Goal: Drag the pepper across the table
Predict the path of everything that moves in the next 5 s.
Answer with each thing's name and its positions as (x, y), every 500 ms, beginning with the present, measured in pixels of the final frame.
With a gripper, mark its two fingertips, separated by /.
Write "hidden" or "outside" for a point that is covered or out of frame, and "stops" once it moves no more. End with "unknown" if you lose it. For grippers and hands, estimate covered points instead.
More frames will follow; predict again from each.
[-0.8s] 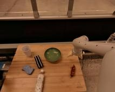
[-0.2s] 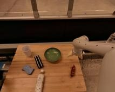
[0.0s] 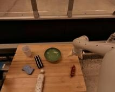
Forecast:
red chili pepper: (73, 71) (73, 71) (73, 71) (73, 71) (73, 71) (73, 71) (73, 71) (73, 71) (72, 71) (72, 70) (71, 67)
robot's right gripper: (68, 57)/(80, 58) (68, 57)/(80, 58) (68, 57)/(80, 58) (68, 57)/(80, 58) (69, 58)/(80, 59) (69, 61)/(81, 63) (68, 65)/(80, 66) (67, 68)/(79, 69) (70, 71)/(76, 72) (72, 71)/(73, 71) (71, 67)/(71, 67)

